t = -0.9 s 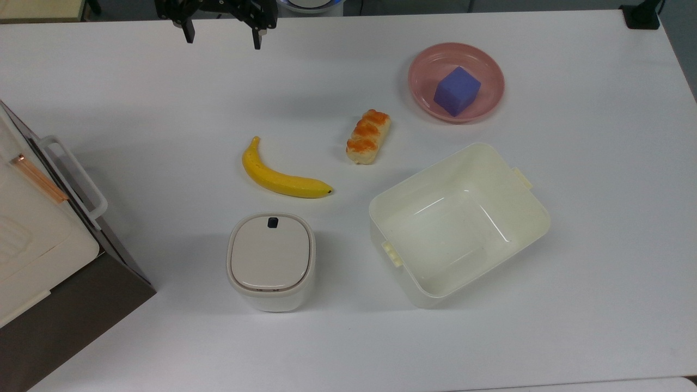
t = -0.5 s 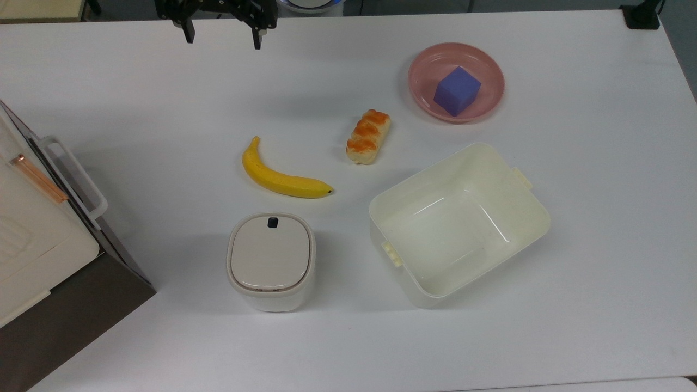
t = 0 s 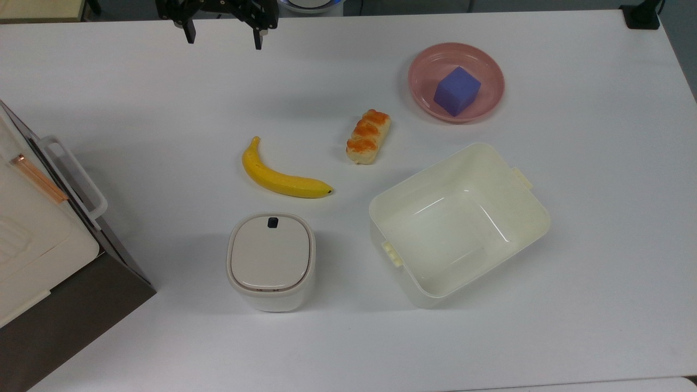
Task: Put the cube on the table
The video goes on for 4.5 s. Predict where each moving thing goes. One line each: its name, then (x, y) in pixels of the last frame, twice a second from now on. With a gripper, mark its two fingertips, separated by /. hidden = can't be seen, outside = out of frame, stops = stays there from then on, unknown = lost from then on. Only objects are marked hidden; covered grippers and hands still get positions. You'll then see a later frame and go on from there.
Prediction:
purple cube: (457, 91) (457, 91) (457, 91) (457, 91) (458, 91) (459, 88) (458, 82) (404, 99) (333, 131) (303, 148)
yellow banana: (280, 176) (280, 176) (280, 176) (280, 176) (280, 176) (280, 176) (280, 176) (280, 176) (274, 184) (271, 189)
gripper: (195, 38)/(256, 44) (241, 56)/(300, 56) (340, 81)/(392, 70) (409, 88)/(450, 70) (438, 92)/(469, 68) (448, 93)/(473, 70) (449, 86)/(466, 71) (399, 94)/(421, 81) (294, 124)/(332, 116) (254, 118)/(307, 116)

